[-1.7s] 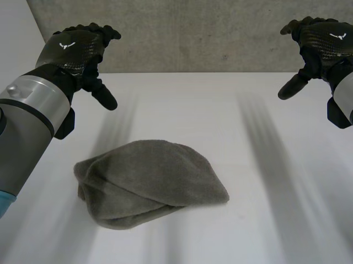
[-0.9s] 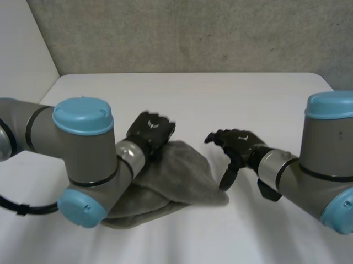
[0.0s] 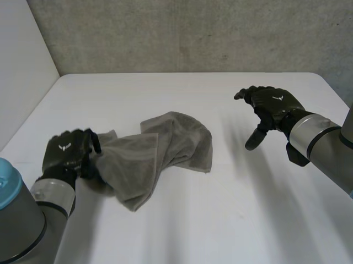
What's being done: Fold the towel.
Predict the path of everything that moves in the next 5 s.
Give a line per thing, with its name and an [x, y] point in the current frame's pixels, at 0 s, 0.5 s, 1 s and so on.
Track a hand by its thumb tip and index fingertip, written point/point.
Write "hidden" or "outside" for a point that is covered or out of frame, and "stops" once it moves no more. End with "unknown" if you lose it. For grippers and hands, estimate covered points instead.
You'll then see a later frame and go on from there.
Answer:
grey towel: [149, 156] [148, 156] [151, 156] [170, 157] [199, 174] [202, 177] stops
left robot hand: [99, 183]/[99, 151] [122, 180]/[128, 147] [140, 175]/[151, 144] [137, 169]/[144, 146] [135, 171]/[142, 146] [132, 170]/[143, 135] [148, 169]/[161, 150] [150, 169]/[162, 151] [152, 168]/[164, 151] [142, 159]/[152, 143] [124, 143]/[132, 129]
right robot hand: [249, 147]/[236, 98] [220, 145]/[202, 112] [198, 141]/[179, 123] [218, 144]/[207, 130] [261, 179]/[242, 158] [236, 164]/[205, 126] [229, 173]/[211, 156] [227, 169]/[210, 155] [224, 164]/[210, 154] [219, 165]/[205, 155] [211, 169]/[197, 159]

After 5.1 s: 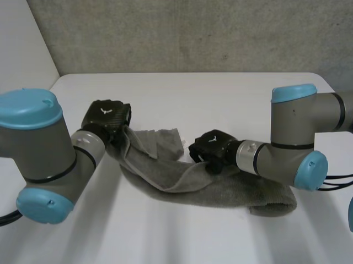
grey towel: [202, 175] [197, 91] [179, 91] [178, 118] [175, 133] [174, 135] [174, 140] [171, 140] stops
left robot hand: [120, 140]/[127, 126] [109, 52]/[107, 34] [96, 106]/[93, 94] [90, 132]/[88, 120] [86, 146]/[82, 131] [86, 144]/[79, 120] [82, 149]/[78, 117] [70, 151]/[66, 123] [57, 154]/[54, 129] [98, 163]/[109, 121] [97, 162]/[106, 138]
right robot hand: [210, 169]/[196, 160] [234, 55]/[225, 38] [223, 119]/[212, 106] [240, 145]/[228, 131] [260, 153]/[248, 140] [274, 145]/[267, 134] [277, 149]/[269, 140] [275, 152]/[267, 142] stops

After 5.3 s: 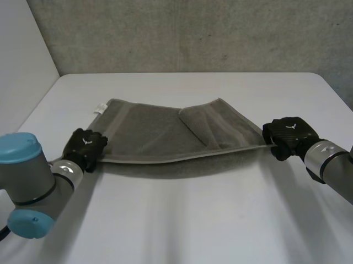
grey towel: [170, 140] [179, 111] [193, 150] [181, 72] [181, 125] [182, 124] [182, 127] [183, 129] [188, 143] [190, 150] [188, 148]
left robot hand: [96, 162]/[104, 148] [49, 95]/[58, 71] [104, 112]/[108, 96] outside [102, 150]/[106, 137] [88, 151]/[92, 138] [84, 153]/[88, 139] [82, 151]/[88, 136] [84, 147]/[94, 131] [88, 146]/[99, 124] [94, 149]/[104, 115]
right robot hand: [275, 152]/[268, 143] [317, 74]/[307, 63] [277, 110]/[266, 103] outside [269, 149]/[260, 137] [283, 154]/[275, 141] [286, 156]/[277, 144] [289, 152]/[281, 140] [296, 142]/[285, 131] [298, 141]/[286, 128] [294, 153]/[282, 134]

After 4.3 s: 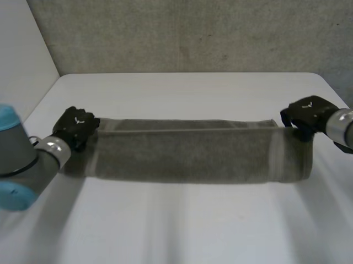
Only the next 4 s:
grey towel: [190, 151] [189, 149] [188, 147] [187, 145] [188, 147] [190, 149] [191, 151] stops
left robot hand: [85, 144]/[97, 128] [92, 148]/[102, 118] [98, 152]/[107, 109] [103, 155]/[112, 102] [104, 155]/[112, 102] [104, 156]/[113, 103] [109, 157]/[117, 103] [128, 159]/[137, 106] [139, 161]/[149, 108]
right robot hand: [299, 136]/[287, 125] [296, 148]/[283, 132] [292, 161]/[279, 138] [279, 169]/[267, 142] [234, 161]/[222, 136] [188, 152]/[177, 130] [163, 149]/[152, 129] [218, 168]/[206, 147] [251, 179]/[238, 157]

